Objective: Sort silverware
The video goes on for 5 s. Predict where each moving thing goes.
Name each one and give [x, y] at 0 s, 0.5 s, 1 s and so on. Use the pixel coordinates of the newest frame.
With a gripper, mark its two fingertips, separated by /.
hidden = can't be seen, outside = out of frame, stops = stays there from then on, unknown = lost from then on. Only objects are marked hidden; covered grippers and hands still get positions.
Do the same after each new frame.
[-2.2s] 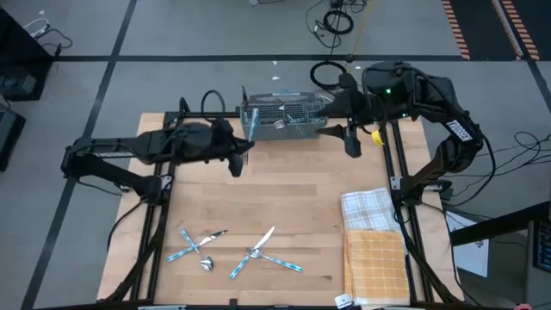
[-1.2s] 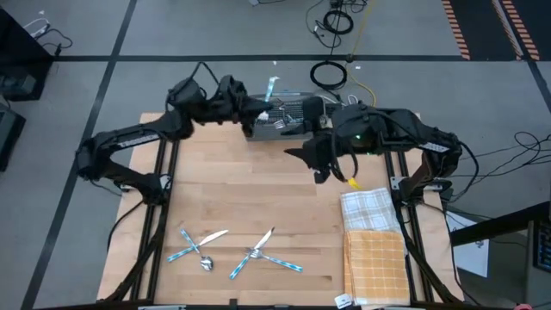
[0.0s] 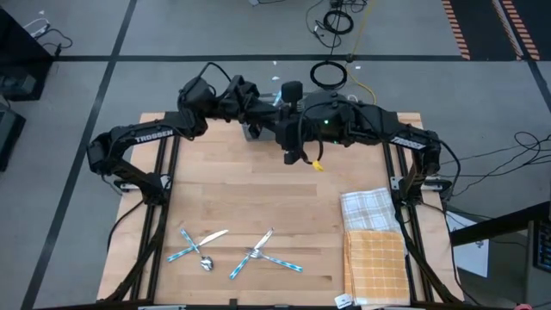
blue-handled fork: [275, 102] [269, 89] [261, 74] [281, 80] hidden [291, 116] stops
robot's left gripper: [276, 111]/[276, 111] [271, 96]/[268, 93] [254, 72]/[251, 70] [243, 68]/[242, 66] [240, 87]/[242, 86] [237, 93]/[239, 93] [235, 95]/[238, 95] [234, 94]/[237, 95] [228, 120]/[230, 123] [201, 170]/[203, 178] [210, 199]/[211, 209]
robot's right gripper: [262, 120]/[262, 117] [265, 106]/[265, 106] [278, 83]/[278, 83] [298, 83]/[298, 83] [310, 104]/[310, 104] [313, 114]/[313, 114] [308, 123]/[308, 123] [304, 123]/[304, 116] [309, 106]/[311, 97] [319, 120]/[320, 111] [316, 162]/[314, 151]

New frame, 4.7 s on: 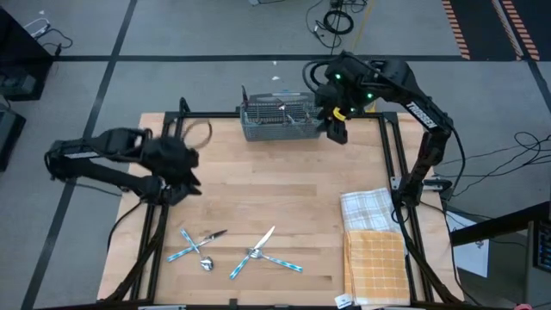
blue-handled fork: [275, 260] [275, 260] [275, 260] [275, 260] [275, 260] [274, 256] [272, 234] [270, 213] [275, 165] [286, 91] [280, 76]
robot's left gripper: [199, 184]/[199, 192] [214, 203]/[215, 212] [208, 227]/[206, 237] [206, 228]/[203, 240] [206, 227]/[204, 238] [206, 226]/[203, 237] [206, 223]/[204, 235] [207, 221]/[205, 233] [210, 213]/[209, 225] [215, 182]/[217, 195] [215, 144]/[215, 157]
robot's right gripper: [316, 130]/[316, 121] [321, 192]/[317, 182] [282, 251]/[281, 241] [267, 255]/[269, 245] [264, 257]/[267, 247] [268, 262]/[271, 250] [271, 251]/[271, 251] [262, 239]/[262, 239] [277, 170]/[277, 170] [288, 98]/[288, 98] [281, 76]/[281, 76]

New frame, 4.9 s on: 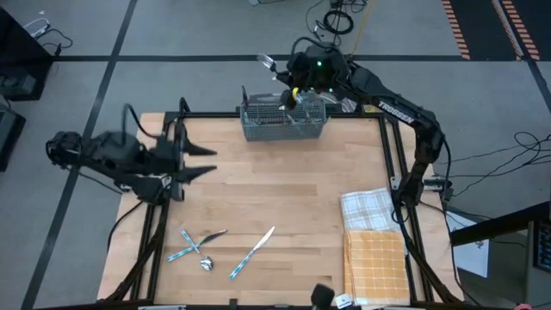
blue-handled fork: [279, 75] [286, 81] [292, 87] [296, 91] [292, 99] [293, 106] [294, 112] stops
blue-handled spoon: [197, 251] [197, 251] [197, 251] [197, 251] [197, 251] [197, 251] [197, 251] [197, 251] [197, 251] [202, 240] [216, 215]
robot's left gripper: [216, 153]/[216, 166] [233, 128]/[232, 140] [240, 122]/[238, 133] [238, 116]/[237, 127] [237, 120]/[236, 130] [206, 174]/[207, 181] [192, 207]/[192, 215] [196, 229]/[193, 239] [201, 244]/[197, 253] [202, 249]/[197, 258] [203, 251]/[203, 252]
robot's right gripper: [278, 75]/[278, 75] [293, 75]/[293, 75] [292, 84]/[292, 84] [294, 89]/[294, 88] [291, 93]/[294, 87] [307, 90]/[310, 82] [303, 108]/[305, 100] [300, 113]/[302, 105] stops

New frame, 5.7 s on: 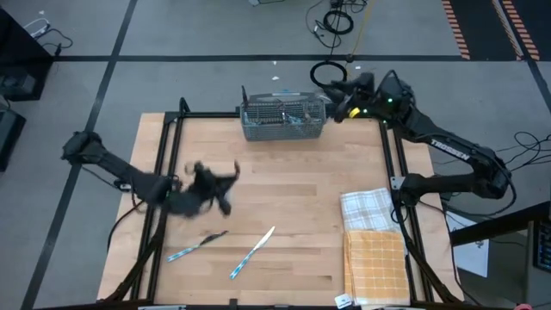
blue-handled spoon: [234, 179] [255, 98] [288, 92] [313, 90] [318, 97] [313, 107] hidden [308, 115] stops
robot's left gripper: [237, 177]/[238, 178] [257, 97]/[258, 97] [297, 82]/[297, 83] [319, 83]/[320, 83] [320, 91]/[321, 91] [319, 91]/[323, 95] [323, 84]/[327, 89] [266, 94]/[267, 102] [177, 101]/[176, 108] [172, 113]/[171, 120] [174, 120]/[173, 127]
robot's right gripper: [322, 90]/[328, 83] [339, 75]/[347, 68] [339, 74]/[347, 68] [346, 72]/[354, 66] [356, 71]/[364, 64] [355, 73]/[363, 65] [353, 75]/[360, 67] [329, 124]/[330, 115] [277, 199]/[274, 188] [257, 243]/[251, 233] [247, 256]/[240, 248]

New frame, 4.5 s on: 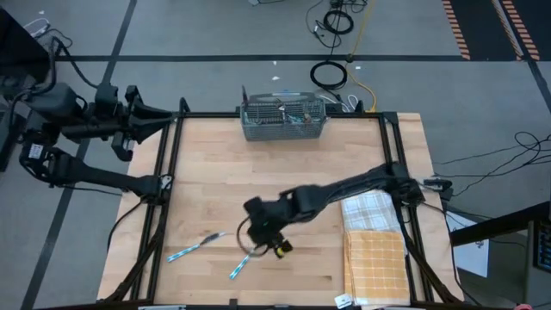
blue-handled knife: [252, 252] [252, 252] [252, 252] [252, 247] [251, 234] [254, 200] [262, 140] [267, 111] [268, 98] [265, 101] [262, 103]
robot's left gripper: [172, 113]/[171, 120] [174, 120]/[173, 127] [174, 121]/[174, 128] stops
robot's right gripper: [257, 243]/[251, 233] [247, 256]/[240, 248] [250, 260]/[243, 252] [257, 252]/[254, 248] [256, 242]/[256, 242] [262, 203]/[262, 203] [276, 128]/[276, 128] [267, 98]/[267, 98] [263, 100]/[263, 100] [262, 105]/[261, 104] [262, 101]/[255, 95]

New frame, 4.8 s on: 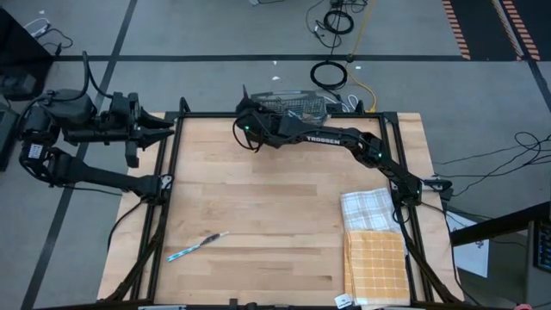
blue-handled knife: [197, 245] [197, 245] [197, 245] [197, 245] [197, 245] [197, 245] [198, 248] [199, 252] [203, 256] [208, 261] [208, 261]
robot's left gripper: [174, 124]/[175, 132] [184, 132]/[187, 138] [200, 200]/[202, 205] [194, 231]/[197, 237] [185, 246]/[187, 253] [191, 249]/[194, 255] [196, 248]/[198, 253] [197, 252]/[200, 257] [196, 248]/[199, 253] [201, 256]/[204, 261] [201, 260]/[204, 265]
robot's right gripper: [263, 106]/[257, 102] [266, 88]/[262, 81] [325, 76]/[330, 66] [350, 75]/[359, 63] [347, 84]/[354, 72] [347, 93]/[354, 82] [344, 96]/[351, 84] [344, 97]/[351, 85] [342, 100]/[348, 88] [342, 100]/[348, 88] [339, 104]/[345, 92]

